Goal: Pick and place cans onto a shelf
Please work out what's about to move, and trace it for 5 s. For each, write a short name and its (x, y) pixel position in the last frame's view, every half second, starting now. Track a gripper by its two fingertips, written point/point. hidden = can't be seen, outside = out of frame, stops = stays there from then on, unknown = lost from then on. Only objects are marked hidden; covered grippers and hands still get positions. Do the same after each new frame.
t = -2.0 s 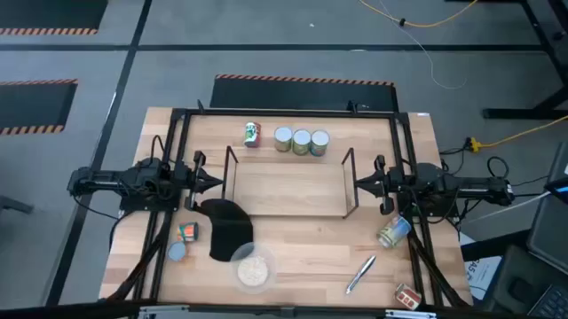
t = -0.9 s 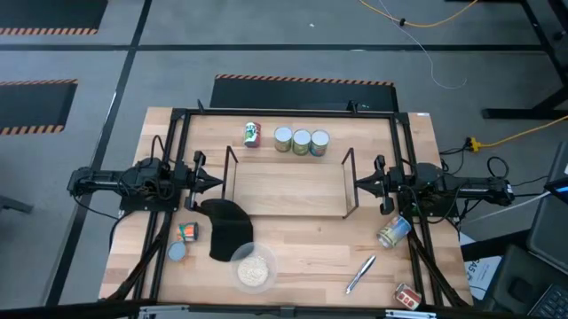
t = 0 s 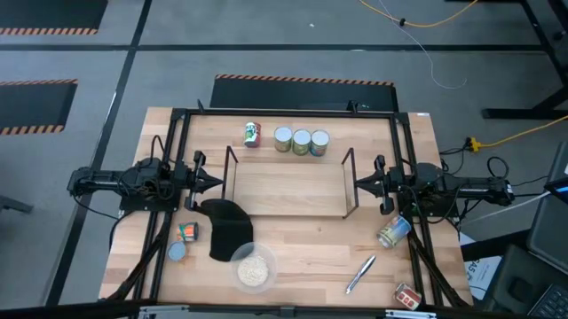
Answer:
robot's left gripper: (223, 182)/(223, 182) (221, 171)/(221, 171) (211, 149)/(211, 158) (207, 142)/(207, 151) (220, 127)/(224, 136) (244, 107)/(250, 115) (260, 91)/(264, 96) (261, 94)/(266, 96) (247, 106)/(253, 110) (253, 116)/(257, 121) (253, 118)/(258, 123)

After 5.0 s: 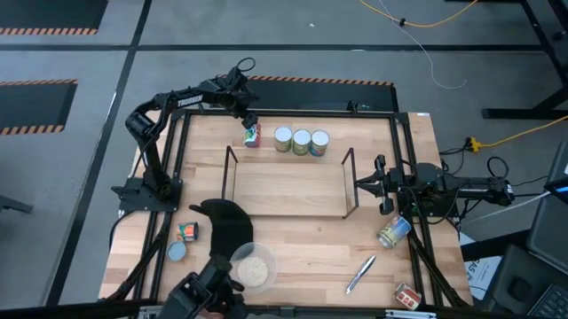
pink labelled can: (252, 135) (249, 137) (245, 140) (241, 142) (238, 143) (234, 143) (228, 146) (219, 150) (215, 150) stops
robot's left gripper: (253, 118)/(258, 123) (255, 126)/(260, 131) (252, 132)/(255, 135) (254, 133)/(254, 133) (253, 131)/(254, 133) (250, 119)/(254, 122) (233, 126)/(236, 130) (227, 136)/(231, 140) (222, 136)/(226, 141) (218, 137)/(222, 143) (215, 139)/(220, 145)

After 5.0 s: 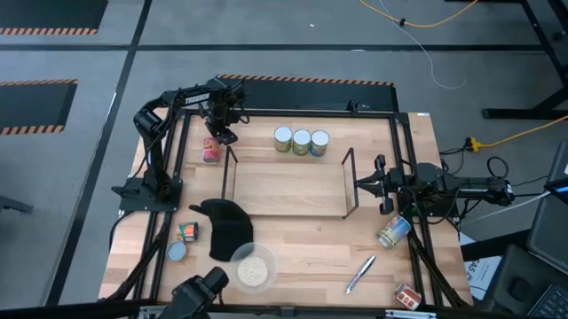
pink labelled can: (211, 150) (207, 153) (203, 155) (204, 148) (224, 132) (250, 134) (264, 145) hidden hidden (250, 182) (250, 182)
robot's left gripper: (215, 139)/(220, 145) (211, 146)/(215, 150) (211, 149)/(211, 150) (215, 146)/(215, 146) (239, 119)/(239, 119) (265, 118)/(265, 118) (283, 151)/(283, 151) (278, 177)/(278, 177) (262, 180)/(262, 180) stops

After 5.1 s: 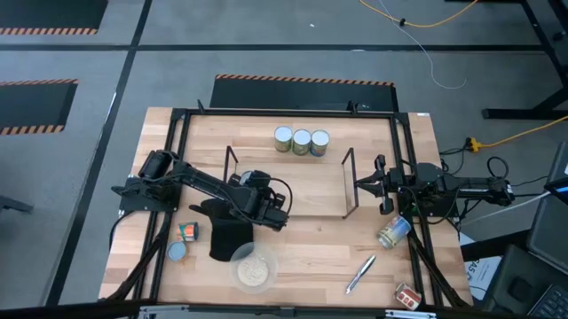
pink labelled can: (250, 182) hidden hidden (253, 183) (253, 183) (252, 185) (250, 188) (249, 191) stops
robot's left gripper: (258, 180)/(263, 182) (258, 180)/(263, 182) (265, 173)/(269, 177) (265, 169)/(265, 174) (262, 166)/(262, 171) (259, 169)/(257, 174) (258, 171)/(256, 174) (248, 177)/(248, 178) (246, 184)/(246, 185) stops

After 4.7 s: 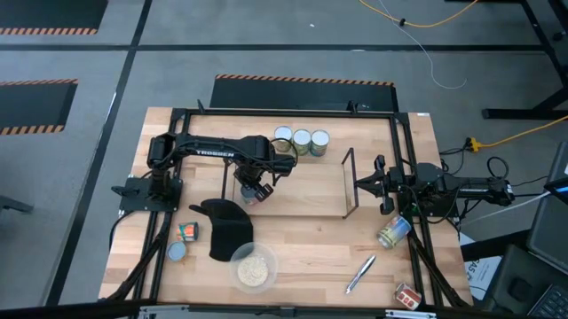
robot's left gripper: (243, 184)/(244, 185) (243, 184)/(244, 185) (242, 182)/(245, 186) (242, 180)/(246, 184) (234, 166)/(238, 170) (218, 184)/(222, 189) (209, 219)/(215, 223) (203, 244)/(212, 249) (208, 252)/(217, 255) (192, 247)/(200, 249) (189, 239)/(197, 240)

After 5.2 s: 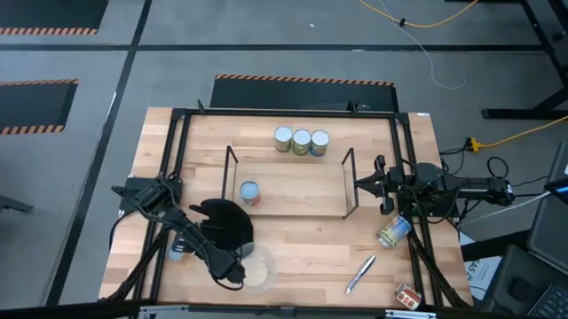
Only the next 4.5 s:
orange and green can: hidden hidden hidden hidden hidden hidden (265, 249) (273, 240) (286, 225) (298, 211)
robot's left gripper: (188, 238)/(196, 239) (182, 236)/(190, 237) (181, 234)/(187, 234) (184, 234)/(184, 234) (183, 239)/(184, 239) (187, 248)/(187, 248) (232, 260)/(233, 261) (280, 232)/(280, 232) (287, 215)/(288, 215) (293, 212)/(294, 212)

